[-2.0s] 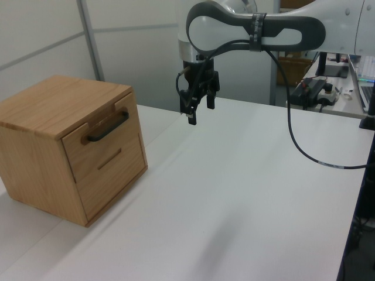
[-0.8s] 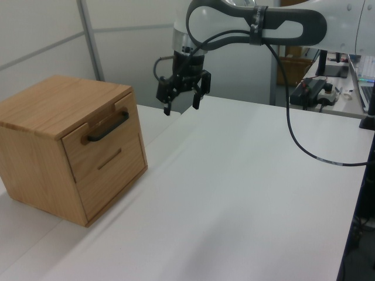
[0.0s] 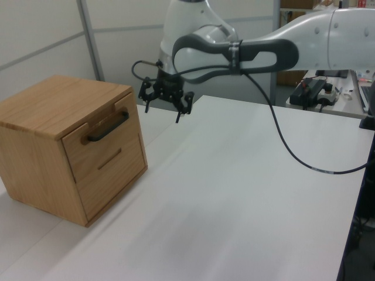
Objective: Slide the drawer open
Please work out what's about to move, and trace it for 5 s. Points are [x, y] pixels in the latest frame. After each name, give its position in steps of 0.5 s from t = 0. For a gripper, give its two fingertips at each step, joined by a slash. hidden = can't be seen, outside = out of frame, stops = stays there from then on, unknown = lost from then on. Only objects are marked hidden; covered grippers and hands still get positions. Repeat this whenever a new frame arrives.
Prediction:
wooden drawer with black handle: [74, 131] [74, 131] [74, 131] [74, 131] [76, 131] [85, 133] [100, 137] [118, 141] [133, 145] [139, 147] [136, 146]
gripper: [177, 121]/[149, 112] [147, 130]/[120, 116] [133, 131]/[108, 117] [126, 134]/[111, 126] [122, 131]/[116, 128] [128, 133]/[124, 131] [148, 137]/[143, 135] [169, 141]/[164, 140] [185, 144]/[180, 143] [193, 145]/[186, 144] [203, 141]/[178, 137]

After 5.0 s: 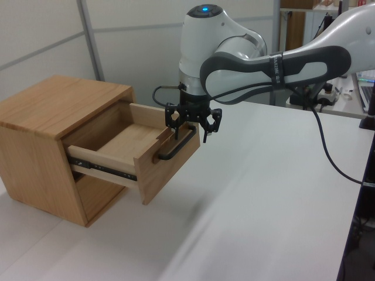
gripper: [203, 141]/[178, 137] [213, 132]/[182, 135] [215, 125]/[193, 140] [223, 123]/[207, 142] [226, 123]/[211, 142] stops

